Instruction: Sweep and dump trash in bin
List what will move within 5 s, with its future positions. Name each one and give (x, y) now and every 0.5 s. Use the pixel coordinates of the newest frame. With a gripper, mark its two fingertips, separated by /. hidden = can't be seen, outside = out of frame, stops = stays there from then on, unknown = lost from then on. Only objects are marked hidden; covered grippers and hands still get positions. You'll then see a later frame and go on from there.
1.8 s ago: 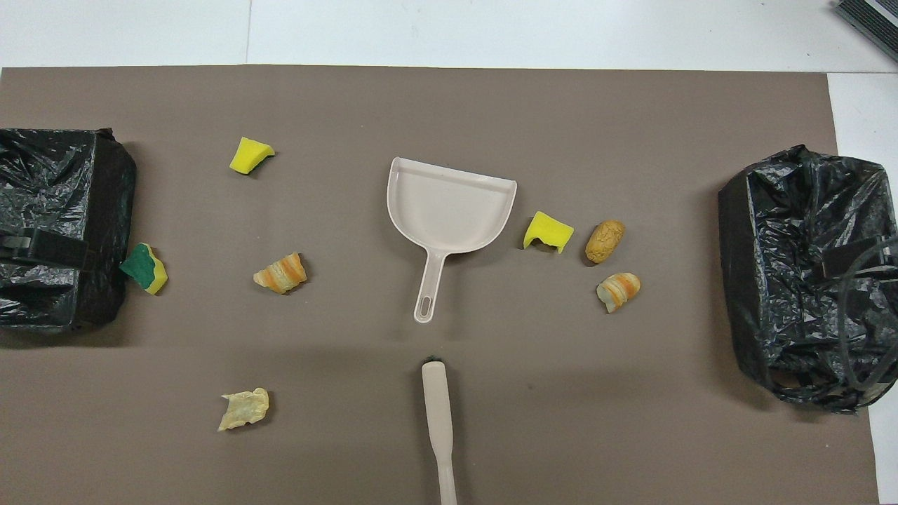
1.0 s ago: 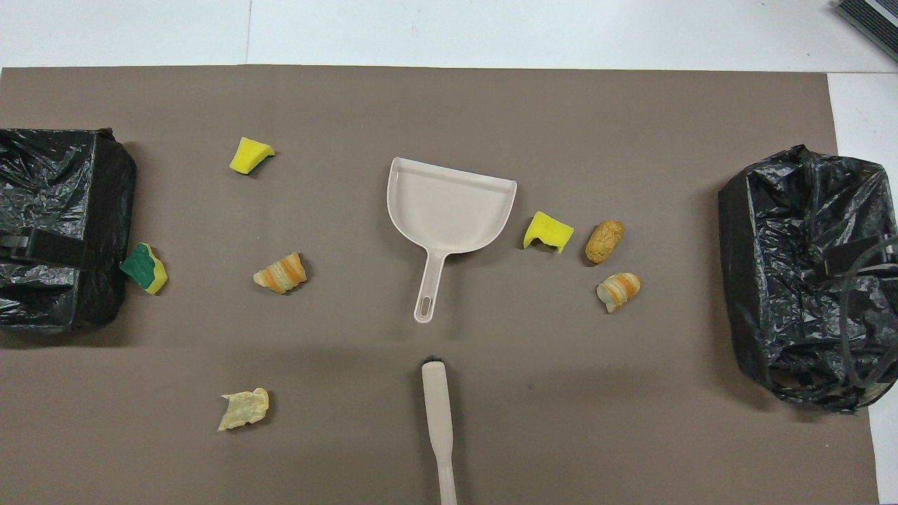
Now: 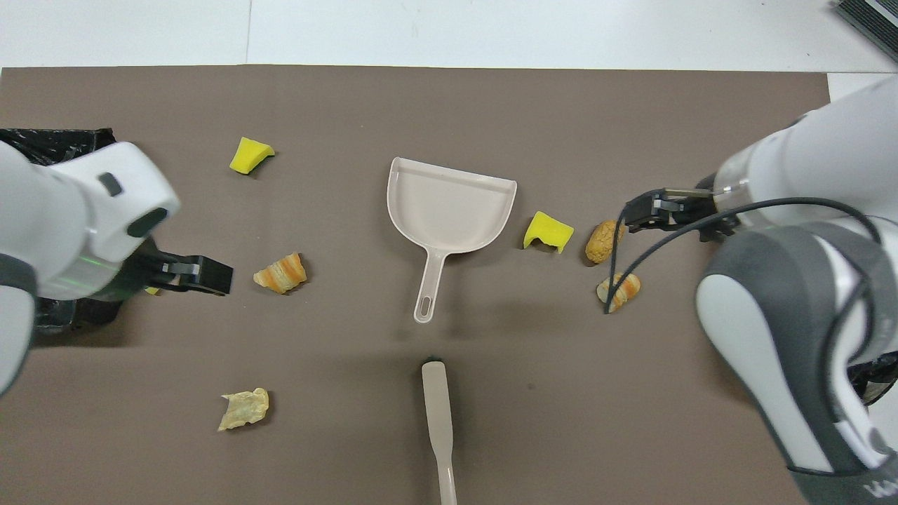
beige dustpan: (449, 220) (449, 220) (449, 220) (449, 220) (453, 222) (457, 224) (454, 208) (446, 210) (453, 233) (473, 267) (479, 282)
beige hand brush: (441, 439) (441, 439) (441, 439) (441, 439) (434, 440) (415, 436) (307, 388) (184, 322) (119, 290) (130, 294) (208, 305)
robot's left gripper: (220, 285)/(144, 279) (352, 380)/(285, 371) (425, 446)/(365, 441) (462, 471)/(407, 469) (466, 488)/(425, 486) (421, 491)/(406, 491) (314, 445)/(297, 444) (183, 354)/(165, 353) (119, 318)/(100, 318) (121, 330)/(103, 330) (200, 341)/(183, 342)
robot's right gripper: (695, 234)/(630, 226) (601, 243)/(542, 230) (534, 265)/(480, 251) (462, 291)/(413, 274) (450, 293)/(412, 280) (443, 299)/(426, 294) (458, 282)/(439, 280) (496, 276)/(479, 283) (533, 274)/(521, 288) (564, 278)/(560, 296) (567, 289)/(565, 307)

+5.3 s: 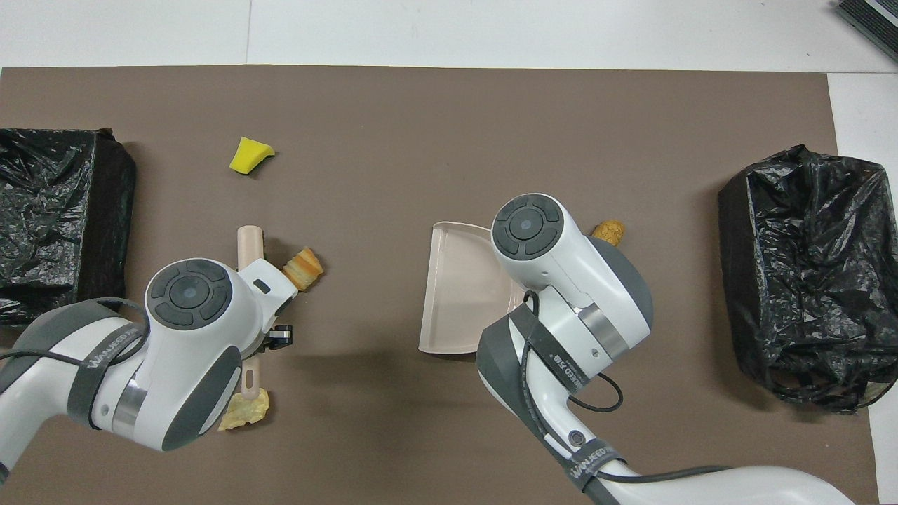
beige dustpan: (483, 290) (474, 285) (474, 285) (474, 285) (474, 285) (474, 285) (473, 283) (472, 282) (450, 297) (439, 306) (439, 307)
beige hand brush: (250, 311) (233, 339) (212, 434) (222, 436) (240, 422) (273, 333) (270, 272) (230, 204) (196, 158) (194, 178) (212, 231)
small yellow sponge piece: (251, 156) (251, 156) (251, 156) (251, 156) (251, 156) (251, 156) (251, 156) (251, 156) (251, 156) (256, 171) (274, 198)
green and yellow sponge piece: hidden hidden (224, 426) hidden hidden (289, 300) (305, 294) (312, 292) stops
striped croissant piece: (299, 271) (318, 264) stops
pale torn bread scrap: (244, 408) (244, 408) (244, 408) hidden hidden hidden hidden (279, 295) stops
robot's left gripper: (260, 342)/(244, 343) (244, 372)/(225, 374) (206, 487)/(187, 487) outside (228, 474)/(212, 473) (282, 370)/(266, 371) (291, 309)/(274, 311) (225, 242)/(209, 240) (192, 187)/(176, 184) (185, 194)/(171, 188) (192, 265)/(179, 258)
robot's right gripper: (566, 287)/(564, 305) (557, 281)/(555, 299) (557, 282)/(555, 300) (557, 285)/(556, 303) (559, 283)/(557, 301) (559, 283)/(557, 300) (558, 281)/(556, 299) (556, 280)/(554, 298) (533, 289)/(532, 307) (522, 296)/(522, 314) (525, 298)/(525, 316)

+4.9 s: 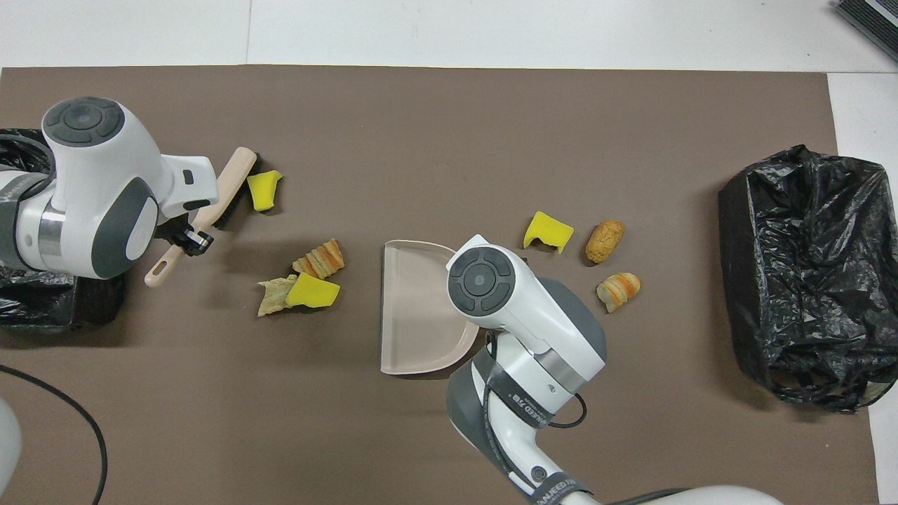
beige dustpan: (439, 307) (439, 307) (439, 307) (444, 312) (447, 318) (448, 324) (448, 324) (448, 323) (452, 320) stops
beige hand brush: (203, 216) (247, 289) (252, 297) (213, 305) (216, 316) (244, 322) (296, 344) (338, 360) (321, 317) (295, 273) (297, 274)
small yellow sponge piece: (262, 189) (319, 235) (336, 241) (337, 241) (337, 241) (337, 241) (337, 241) (337, 241) (337, 241) (337, 241) (349, 254)
green and yellow sponge piece: (312, 292) (317, 293) (332, 305) (332, 302) (331, 302) (337, 304) (367, 318) (416, 341) (433, 343) (442, 344) (442, 344)
striped croissant piece: (320, 260) (324, 264) (331, 269) (331, 269) (331, 269) (334, 270) (354, 278) (401, 295) (446, 306) (467, 311) (467, 311)
pale torn bread scrap: (279, 295) (283, 297) (298, 304) (297, 304) (297, 304) (304, 307) (337, 320) (391, 338) (403, 342) stops
robot's left gripper: (190, 246)/(177, 240) (236, 320)/(223, 313) (241, 330)/(226, 323) (192, 337)/(176, 331) (204, 350)/(188, 345) (240, 350)/(225, 346) (301, 374)/(286, 370) (358, 416)/(343, 413) (357, 388)/(341, 386) (285, 289)/(270, 287) (292, 298)/(279, 296)
robot's right gripper: (524, 298)/(524, 316) (526, 298)/(526, 317) (526, 299)/(526, 317) (529, 302)/(528, 320) (533, 308)/(533, 327) (533, 309)/(534, 327) (533, 309)/(534, 327) (535, 309)/(536, 327) (539, 308)/(539, 326) stops

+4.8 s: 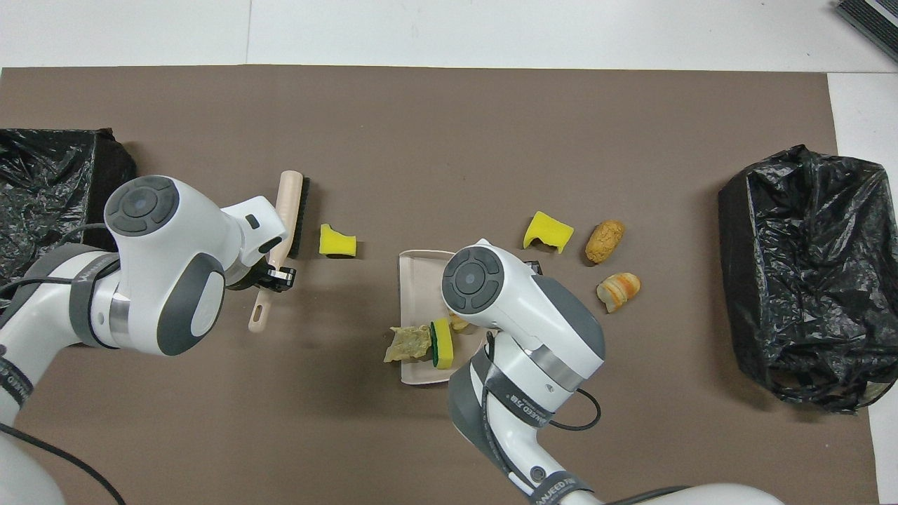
beige dustpan: (453, 317) (453, 317) (453, 316) (464, 307) (499, 279) (560, 244) (674, 241) (795, 251) (858, 254) (886, 254) (897, 254)
beige hand brush: (278, 251) (318, 298) (360, 335) (376, 347) (355, 338) (379, 391) (407, 438) (417, 462) (421, 469) stops
small yellow sponge piece: (337, 241) (361, 267) (406, 286) (445, 290) (478, 266) (537, 230) (651, 226) (775, 234) (823, 239) (813, 241) (769, 241)
green and yellow sponge piece: (442, 344) (442, 344) (445, 345) (459, 339) (494, 316) (554, 284) (671, 282) (797, 292) (852, 293) (844, 302) (789, 327)
striped croissant piece: (467, 311) (467, 311) hidden hidden (505, 265) (564, 231) (679, 228) (803, 237) (857, 239) (849, 241) (794, 248)
pale torn bread scrap: (408, 344) (408, 344) hidden hidden (464, 311) (521, 278) (634, 274) (757, 283) (812, 284) (812, 281) (773, 279)
robot's left gripper: (277, 283)/(263, 280) (316, 331)/(303, 327) (370, 388)/(355, 385) (386, 379)/(371, 377) (348, 360)/(332, 360) (384, 428)/(367, 427) (435, 502)/(419, 503) outside outside (439, 477)/(383, 487) (396, 408)/(337, 414)
robot's right gripper: (542, 302)/(542, 320) (542, 302)/(542, 320) (542, 302)/(542, 320) (546, 292)/(547, 310) (586, 262)/(589, 280) (656, 224)/(658, 244) (783, 211)/(786, 231) outside outside outside outside

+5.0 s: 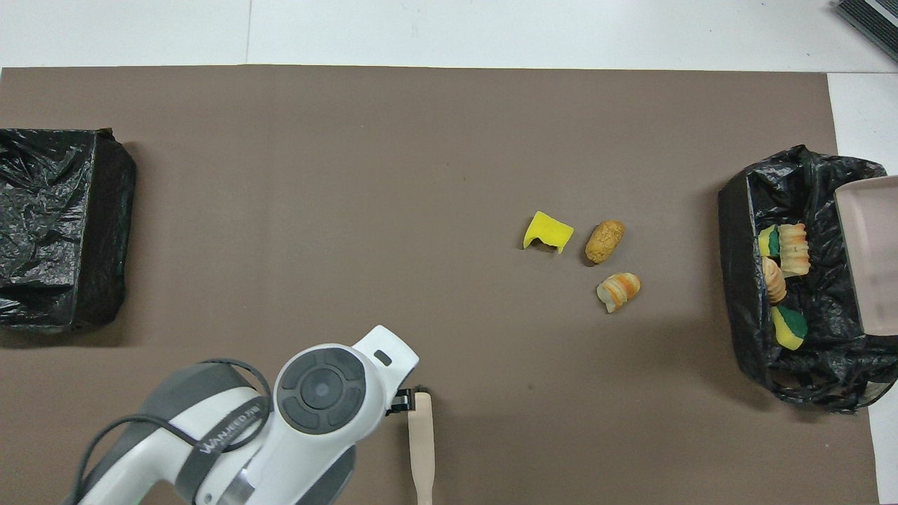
beige dustpan: (897, 254) (849, 240) (695, 208) (573, 198) (488, 225) (429, 240) (414, 244) stops
robot's left gripper: (390, 401)/(331, 406) (301, 333)/(234, 331) (233, 290)/(160, 284) (170, 271)/(92, 259) (129, 244)/(47, 235) (129, 236)/(46, 228) (117, 238)/(31, 229) stops
robot's right gripper: outside outside (810, 250)/(800, 269) (644, 278)/(627, 288) (509, 308)/(490, 310) (427, 321)/(409, 321) (436, 330)/(387, 330) (436, 416)/(381, 422) (446, 497)/(393, 491) outside outside

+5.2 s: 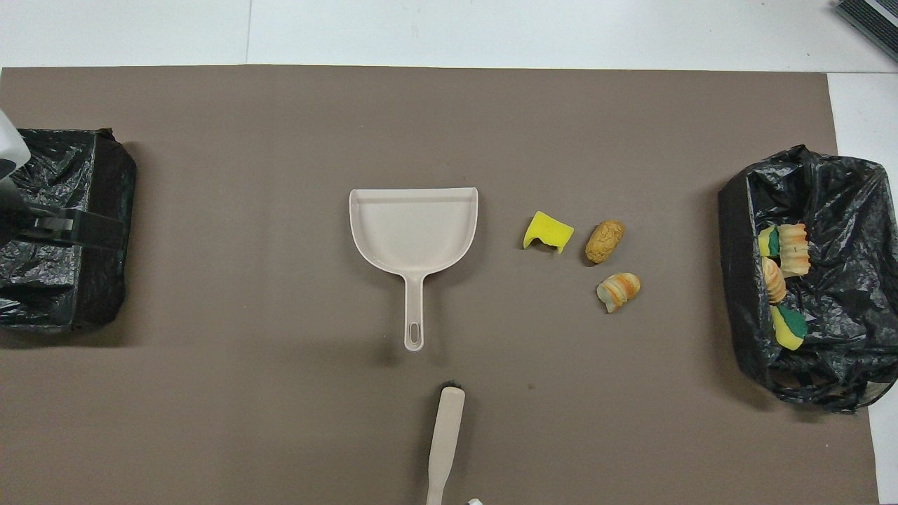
beige dustpan: (414, 244) (414, 244) (414, 244) (414, 244) (414, 244) (414, 244) (414, 244) (414, 244) (407, 249) (405, 267) (407, 281)
beige hand brush: (441, 464) (483, 423) (536, 379) (591, 342) (635, 298) (670, 255) (671, 244) (659, 243) (640, 249) (640, 256) (658, 287)
oval golden bread roll: (605, 241) (605, 241) (605, 241) (605, 241) (605, 241) (605, 241) (605, 241) (605, 241) (599, 243) (590, 249) (586, 251)
robot's left gripper: (115, 238)/(30, 230) (115, 238)/(30, 230) (115, 238)/(30, 230) (115, 238)/(30, 230) (115, 238)/(30, 230) (210, 259)/(130, 254) (386, 293)/(325, 295) (443, 308)/(391, 310) (423, 311)/(401, 312) (379, 333)/(361, 327) (350, 337)/(337, 323)
robot's right gripper: outside (482, 501)/(464, 498) (539, 442)/(521, 439) (591, 397)/(573, 394) (642, 350)/(625, 348) (691, 304)/(674, 304) (687, 282)/(671, 283) (673, 280)/(657, 281) (650, 288)/(636, 291) (647, 295)/(632, 299) (677, 327)/(661, 329)

